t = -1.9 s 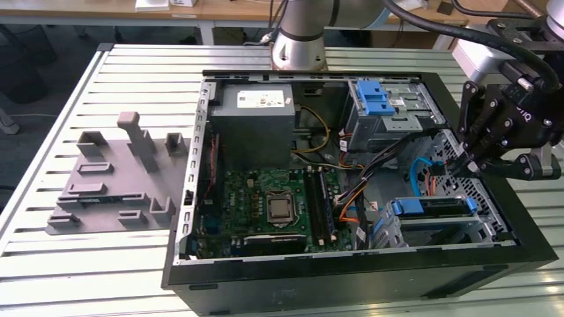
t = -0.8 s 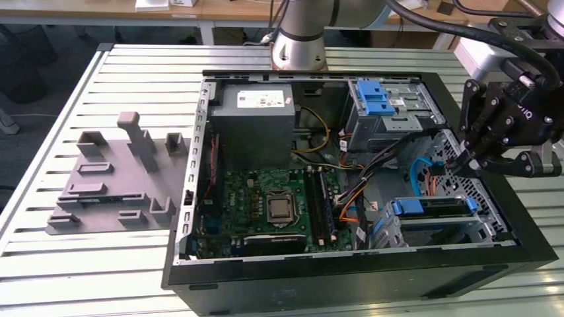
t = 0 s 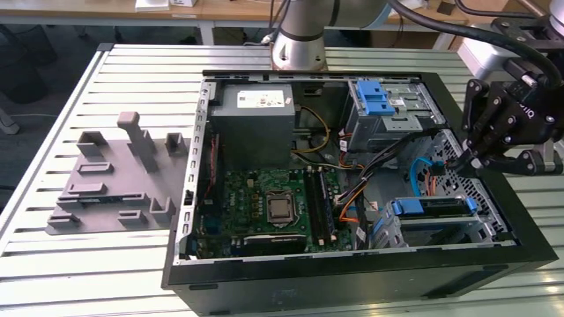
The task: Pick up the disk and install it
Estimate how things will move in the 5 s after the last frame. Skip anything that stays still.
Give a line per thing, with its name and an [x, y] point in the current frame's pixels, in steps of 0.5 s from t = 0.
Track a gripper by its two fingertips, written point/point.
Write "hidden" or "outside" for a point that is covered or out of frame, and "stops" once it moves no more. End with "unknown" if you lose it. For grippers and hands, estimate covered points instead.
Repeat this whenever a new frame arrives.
gripper: [463, 169]/[463, 170] [464, 166]/[464, 167] [462, 165]/[462, 165] [460, 162]/[460, 162] [458, 159]/[458, 160] [458, 157]/[458, 158] stops

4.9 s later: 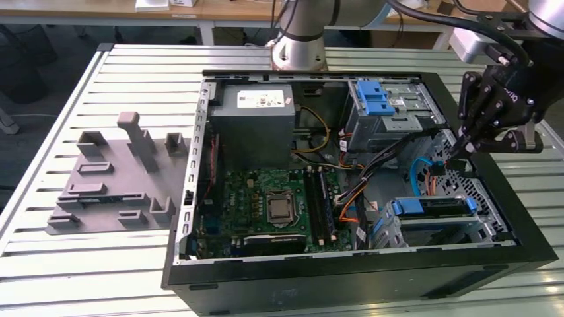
gripper: [459, 154]/[459, 155] [461, 157]/[461, 159] [458, 155]/[462, 163] [450, 154]/[454, 161] [451, 154]/[455, 162] [453, 157]/[457, 164] [453, 158]/[456, 166] [454, 162]/[456, 166] [452, 162]/[453, 165] [451, 165]/[452, 169] [454, 173]/[456, 176]

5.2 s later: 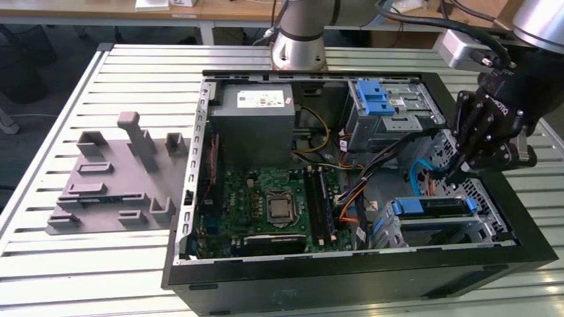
gripper: [454, 174]/[456, 177] [455, 176]/[457, 180] [456, 178]/[458, 182] [456, 178]/[458, 182] [457, 180]/[459, 183] [458, 182]/[460, 186] [456, 184]/[458, 188] [453, 184]/[455, 188] [452, 186]/[454, 190] [452, 189]/[454, 193] [452, 191]/[454, 195]

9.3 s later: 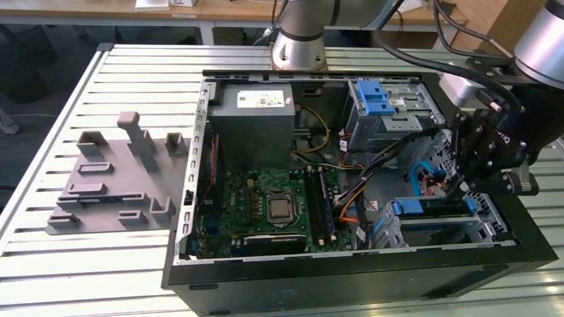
gripper: [454, 192]/[455, 195] [455, 193]/[455, 193] [456, 192]/[456, 192] [457, 191]/[457, 191] [460, 188]/[460, 188] [462, 186]/[462, 186] [462, 185]/[462, 186] stops

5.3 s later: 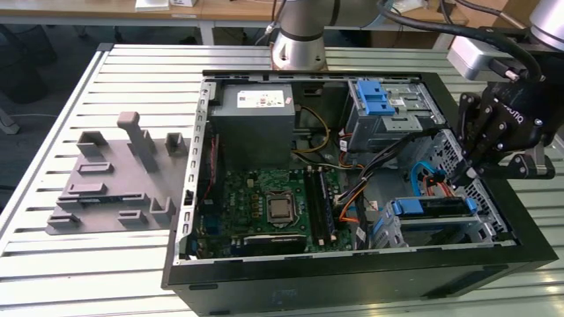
gripper: [460, 181]/[460, 182] [462, 179]/[462, 179] [458, 179]/[458, 179] [452, 179]/[452, 179] [450, 179]/[450, 179] [448, 175]/[448, 175] [445, 170]/[446, 170] [445, 169]/[445, 170] [445, 169]/[445, 170] [443, 167]/[446, 171] [441, 162]/[446, 172]

